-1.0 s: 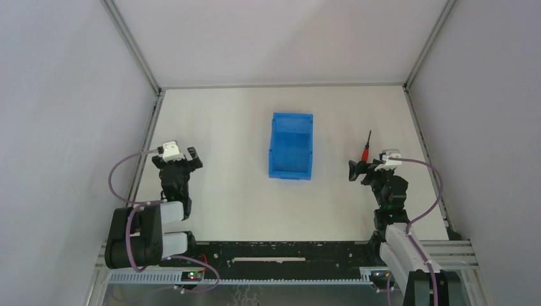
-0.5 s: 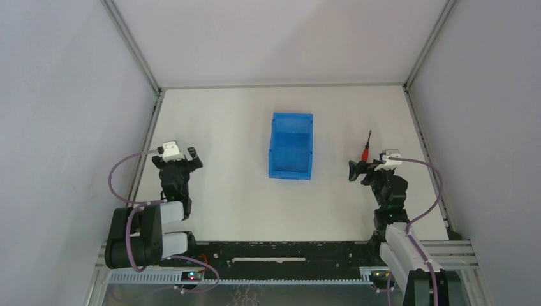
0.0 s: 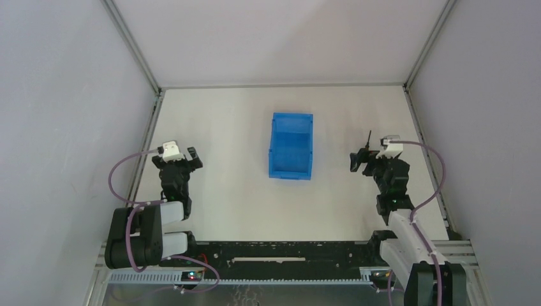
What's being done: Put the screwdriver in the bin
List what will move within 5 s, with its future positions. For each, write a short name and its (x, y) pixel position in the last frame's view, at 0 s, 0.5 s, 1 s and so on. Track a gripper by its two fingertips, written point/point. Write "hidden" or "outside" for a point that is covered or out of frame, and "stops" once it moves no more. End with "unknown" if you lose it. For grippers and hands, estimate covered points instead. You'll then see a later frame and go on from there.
red-handled screwdriver: (367, 147) (367, 147) (367, 147) (367, 147) (367, 147) (367, 147) (367, 147) (366, 146) (368, 141) (370, 128) (341, 98)
right gripper: (353, 170)/(367, 174) (358, 153)/(378, 160) (357, 147)/(381, 154) (353, 150)/(380, 156) (354, 152)/(379, 158) (354, 156)/(376, 160) (358, 155)/(370, 158) (360, 154)/(368, 157) (362, 150)/(371, 152) (364, 139)/(373, 140) (338, 114)/(347, 115)

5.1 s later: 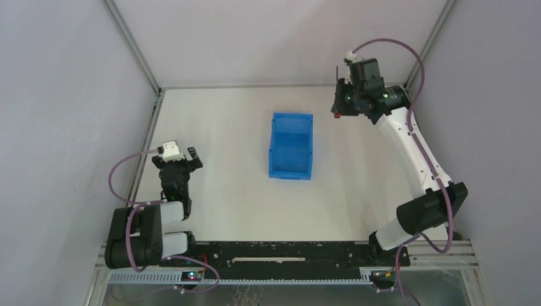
red-handled screwdriver: (336, 93) (301, 90) (292, 113) (291, 136) (289, 143) (289, 145) (292, 148) stops
right gripper: (333, 110)/(342, 111) (300, 107)/(309, 106) (291, 127)/(300, 125) (291, 148)/(299, 146) (290, 154)/(298, 151) (290, 156)/(298, 153) (288, 156)/(300, 153) (283, 150)/(303, 146) (278, 140)/(306, 137) (300, 138)/(329, 138) (342, 139)/(370, 142)

